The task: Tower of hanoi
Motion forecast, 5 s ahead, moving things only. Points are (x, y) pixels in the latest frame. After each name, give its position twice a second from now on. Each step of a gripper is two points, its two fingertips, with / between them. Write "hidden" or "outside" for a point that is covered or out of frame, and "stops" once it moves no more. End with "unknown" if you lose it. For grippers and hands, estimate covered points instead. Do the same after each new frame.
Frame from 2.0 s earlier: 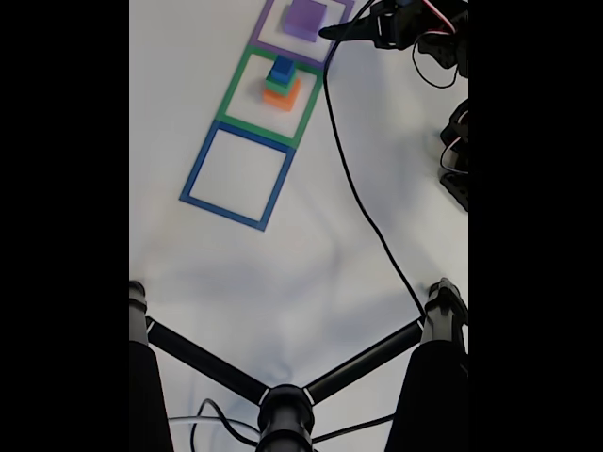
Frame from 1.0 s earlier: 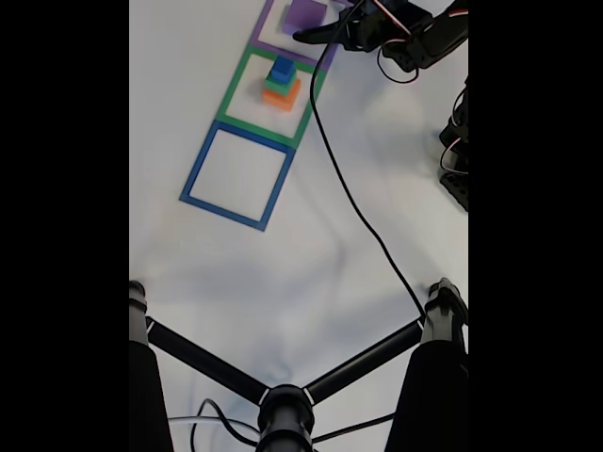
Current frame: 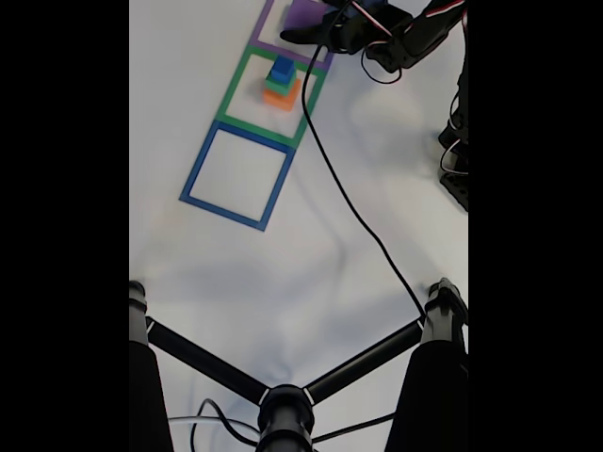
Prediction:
purple block: (305, 18) (305, 13) (305, 8) (302, 0) hidden (284, 30) (263, 89) (237, 134) (240, 163) (242, 167) (243, 168)
black robot gripper: (281, 35)/(318, 0) (283, 28)/(316, 0) (286, 22)/(313, 0) (285, 7)/(309, 0) outside (271, 63)/(284, 13) (254, 121)/(259, 66) (231, 160)/(232, 113) (236, 187)/(236, 142) (236, 191)/(236, 146) (234, 197)/(232, 144)

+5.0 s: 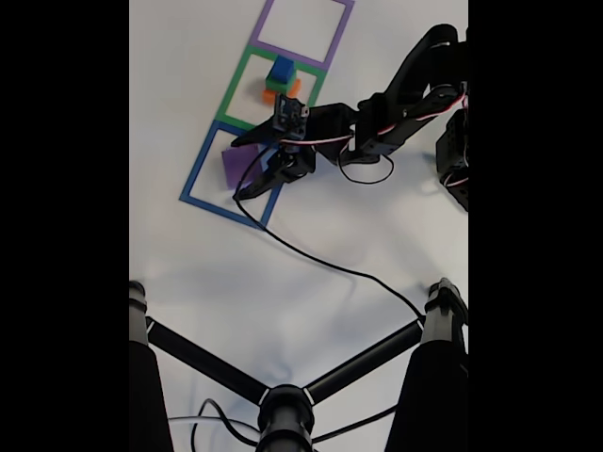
small blue block: (283, 70) (283, 70) (283, 70) (283, 70) (283, 70) (283, 70) (283, 69) (283, 69) (279, 62) (273, 40) (292, 58)
black robot gripper: (234, 197)/(232, 144) (226, 159)/(229, 106) (299, 82)/(314, 38) (310, 80)/(332, 36) (278, 85)/(300, 41) (270, 84)/(292, 43) (270, 85)/(287, 53) (271, 79)/(284, 55) (268, 72)/(281, 50) (261, 51)/(272, 26) (282, 72)/(290, 45)

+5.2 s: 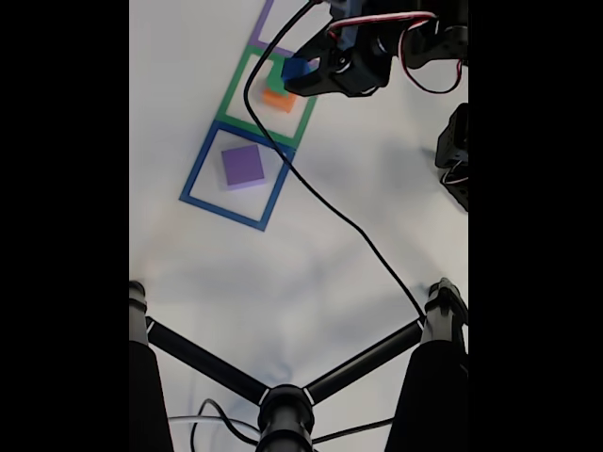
small blue block: (295, 72) (253, 123) (246, 146) (247, 155) stops
black robot gripper: (285, 87)/(292, 58) (245, 137)/(249, 111) (237, 158)/(243, 133) (240, 167)/(243, 142) (242, 182)/(242, 145) (227, 165)/(229, 116) (265, 98)/(276, 56) (308, 65)/(328, 22) (301, 78)/(324, 35) (288, 93)/(310, 54) (283, 96)/(302, 60)

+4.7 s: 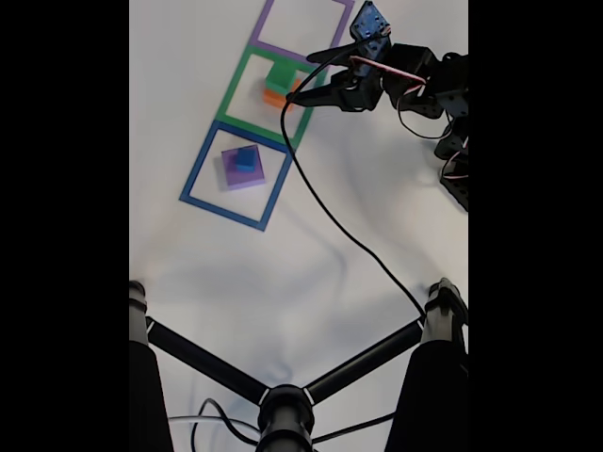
green block: (281, 78) (281, 78) (281, 78) (289, 74) (328, 51) (367, 28) (382, 14) (361, 15) (339, 16) (328, 18) (320, 21)
black robot gripper: (286, 98)/(307, 58) (280, 95)/(299, 60) (274, 93)/(290, 62) (277, 86)/(292, 59) (316, 63)/(332, 37) (354, 39)/(372, 14) (368, 25)/(388, 0) (346, 24)/(368, 2) (325, 23)/(347, 3) (312, 25)/(336, 4) (301, 28)/(328, 5)

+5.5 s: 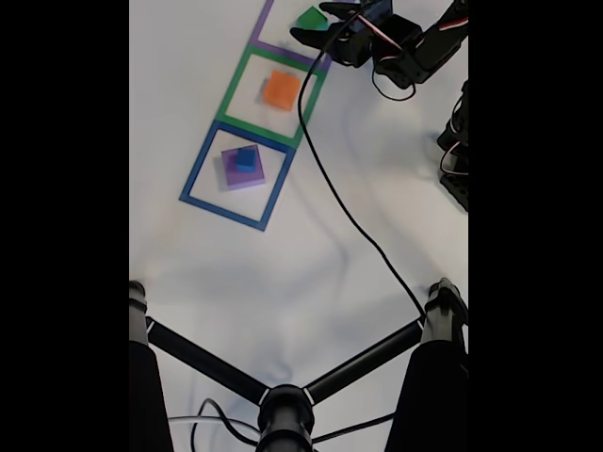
small blue block: (246, 159) (246, 159) (246, 159) (246, 159) (246, 159) (246, 159) (246, 159) (246, 159) (247, 158) (250, 148) (261, 110)
black robot gripper: (290, 31)/(319, 6) (316, 20)/(333, 3) (331, 22)/(337, 12) (301, 79)/(303, 69) (274, 126)/(275, 109) (270, 157)/(274, 116) (261, 173)/(263, 128) (248, 179)/(249, 136) (240, 177)/(240, 141) (241, 157)/(243, 134) (251, 121)/(256, 96)

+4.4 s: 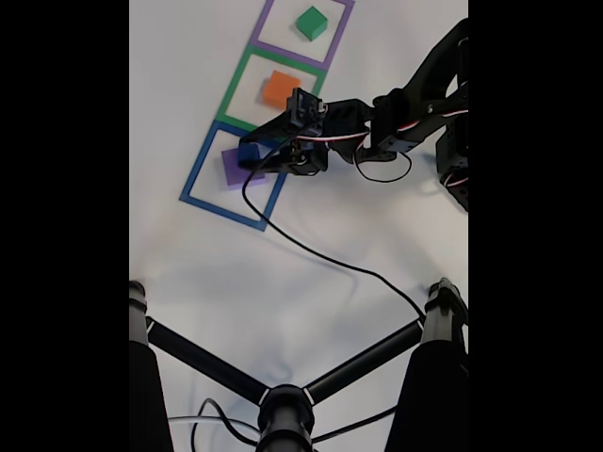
small blue block: (248, 155) (259, 118) (270, 80) (282, 50) (295, 31) (308, 12) (315, 3) (315, 9) (315, 13) stops
black robot gripper: (239, 165)/(240, 141) (249, 128)/(253, 104) (259, 92)/(266, 66) (270, 61)/(280, 38) (283, 39)/(295, 23) (296, 16)/(310, 9) (304, 5)/(319, 0) (302, 11)/(319, 1) (304, 15)/(322, 1) (321, 12)/(337, 1) (337, 8)/(351, 0)

